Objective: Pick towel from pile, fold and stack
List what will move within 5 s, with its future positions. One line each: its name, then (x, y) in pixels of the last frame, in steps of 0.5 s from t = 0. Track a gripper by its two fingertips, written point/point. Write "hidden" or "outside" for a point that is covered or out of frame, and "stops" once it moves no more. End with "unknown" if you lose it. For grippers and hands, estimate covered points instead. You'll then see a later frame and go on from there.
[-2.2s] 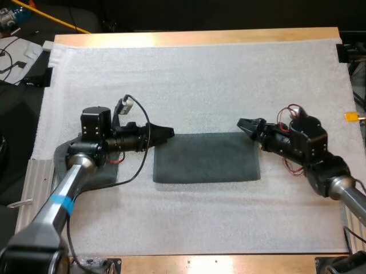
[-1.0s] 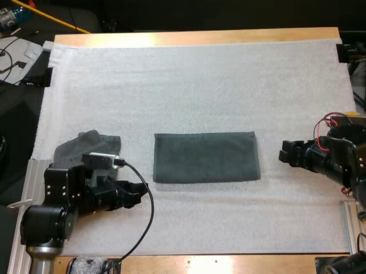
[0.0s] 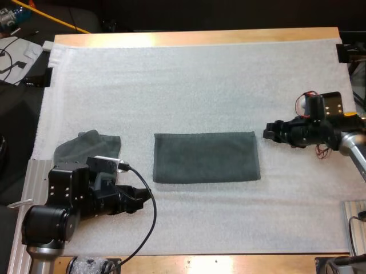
right gripper: (264, 134)/(269, 135) (247, 143)/(254, 144) (231, 152)/(240, 152) (238, 144)/(242, 148) (257, 145)/(258, 148) (257, 142)/(261, 147) (245, 144)/(253, 149) (235, 153)/(244, 153) (242, 153)/(247, 153) (259, 149)/(261, 151) (256, 145)/(261, 148)

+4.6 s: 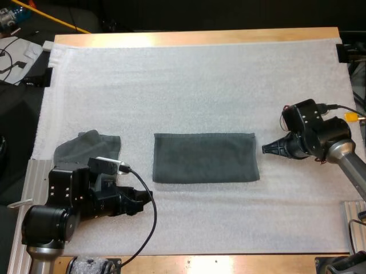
dark grey towel: (205, 158) (205, 158) (205, 158) (206, 158) (221, 160) (248, 161) (238, 163) (233, 164) stops
right gripper: (262, 148)/(264, 150) (254, 145)/(260, 148) (244, 148)/(254, 151) (238, 148)/(246, 154) (244, 151)/(247, 156) (260, 157)/(261, 159) (230, 157)/(231, 160) (217, 156)/(218, 161) (210, 155)/(213, 163) (193, 166)/(194, 175) (196, 168)/(199, 176)

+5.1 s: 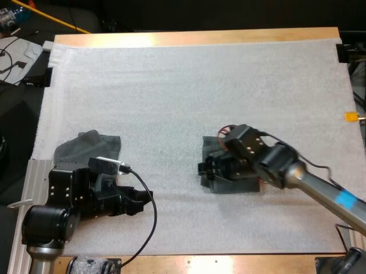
dark grey towel: (230, 165) (230, 165) (230, 165) (230, 165) (230, 165) (230, 165) (231, 165) (233, 165) (218, 163) (180, 159) (137, 157)
left gripper: (153, 195)/(148, 196) (153, 195)/(148, 196) (155, 191)/(151, 193) (170, 176)/(165, 179) (202, 169)/(195, 172) (212, 167)/(203, 169) (222, 165)/(212, 167) (230, 162)/(221, 166) (218, 154)/(213, 161) (186, 154)/(182, 158) (149, 154)/(147, 156)
right gripper: (198, 168)/(202, 175) (234, 180)/(238, 189) (266, 189)/(271, 200) (280, 191)/(284, 204) (279, 191)/(283, 205) (280, 193)/(284, 206) stops

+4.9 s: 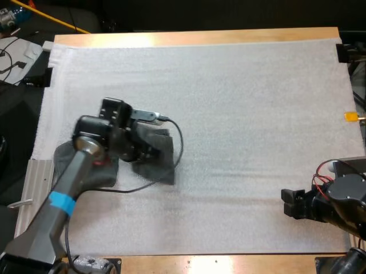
dark grey towel: (149, 155) (100, 160) (96, 160) (98, 162) stops
left gripper: (160, 154)/(158, 156) (115, 155)/(114, 157) (107, 156)/(105, 158) (106, 155)/(100, 159) (110, 161)/(103, 166) (118, 170)/(109, 174) (117, 155)/(109, 160) (117, 141)/(111, 148) (116, 132)/(110, 140) (117, 137)/(111, 144) (119, 156)/(111, 149)
right gripper: (281, 194)/(284, 207) (281, 194)/(284, 208) (280, 195)/(284, 208) (279, 197)/(284, 209) (278, 197)/(283, 210) (277, 198)/(283, 211) (274, 201)/(280, 210) (262, 195)/(266, 199) (257, 193)/(260, 196) (255, 181)/(260, 185) (266, 145)/(266, 156)

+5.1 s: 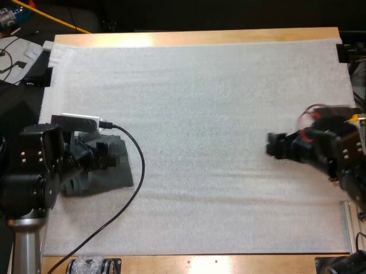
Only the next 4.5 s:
left gripper: (120, 160)/(111, 150) (117, 165)/(112, 150) (109, 180)/(96, 162) (99, 186)/(67, 180) (100, 218)/(66, 212) (103, 235)/(70, 228) (102, 229)/(69, 223) (100, 220)/(67, 214) (106, 208)/(74, 202) (111, 198)/(80, 194)
right gripper: (268, 136)/(267, 149) (324, 124)/(317, 135) (352, 143)/(361, 152) (363, 172)/(365, 177) outside (364, 215)/(365, 220) (364, 207)/(365, 212) (364, 198)/(365, 203) (352, 191)/(365, 195) (343, 185)/(365, 188)

